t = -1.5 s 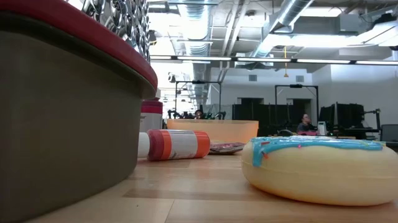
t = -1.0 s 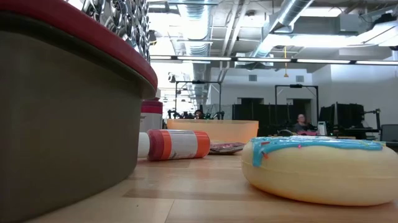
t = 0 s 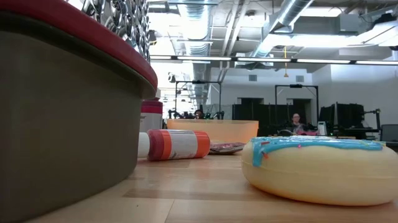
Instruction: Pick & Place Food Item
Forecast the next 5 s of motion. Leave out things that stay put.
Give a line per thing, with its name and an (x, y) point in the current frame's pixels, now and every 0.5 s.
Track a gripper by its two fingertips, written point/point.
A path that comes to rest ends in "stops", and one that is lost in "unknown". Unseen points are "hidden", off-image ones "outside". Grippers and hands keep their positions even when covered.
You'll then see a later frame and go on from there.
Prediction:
robot's left gripper: outside outside outside outside outside outside outside outside outside (99, 15)/(102, 12) (104, 53)/(109, 53)

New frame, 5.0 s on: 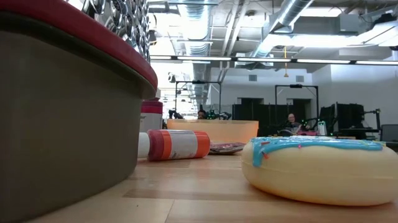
robot's left gripper: (104, 50)/(109, 50) (100, 62)/(107, 62) (98, 72)/(105, 73) (95, 80)/(101, 80) (93, 88)/(98, 88) (87, 99)/(91, 99) (85, 111)/(89, 110) (86, 112)/(91, 110) (93, 110)/(97, 107) (95, 109)/(99, 106) (96, 107)/(101, 103)

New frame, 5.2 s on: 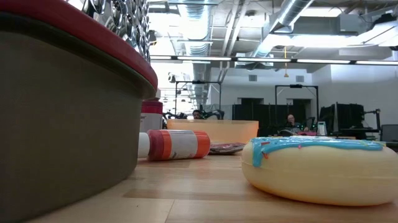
robot's left gripper: (100, 104)/(105, 100) (122, 63)/(127, 56) outside outside outside outside outside outside outside outside outside
robot's right gripper: outside outside outside outside outside outside outside outside outside outside (318, 56)/(325, 60)

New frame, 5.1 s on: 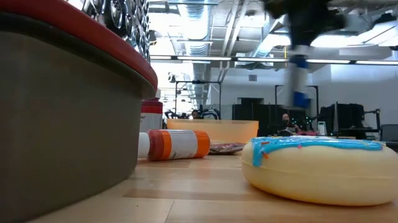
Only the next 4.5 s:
blue paint bottle with white cap: (298, 79) (224, 61) (195, 53) (192, 49) (176, 40) (168, 33) (160, 27) stops
robot's left gripper: outside outside outside (172, 5)/outside (181, 19)/(185, 13) (179, 20)/(184, 16) (177, 22)/(181, 20) (175, 18)/(179, 15) stops
robot's right gripper: (289, 51)/(295, 56) (211, 45)/(215, 50) (207, 34)/(210, 38) (196, 32)/(200, 37) (184, 23)/(188, 28) (178, 15)/(182, 22) (173, 8)/(176, 15) (174, 10)/(177, 16) (173, 10)/(177, 16) (169, 4)/(174, 13)

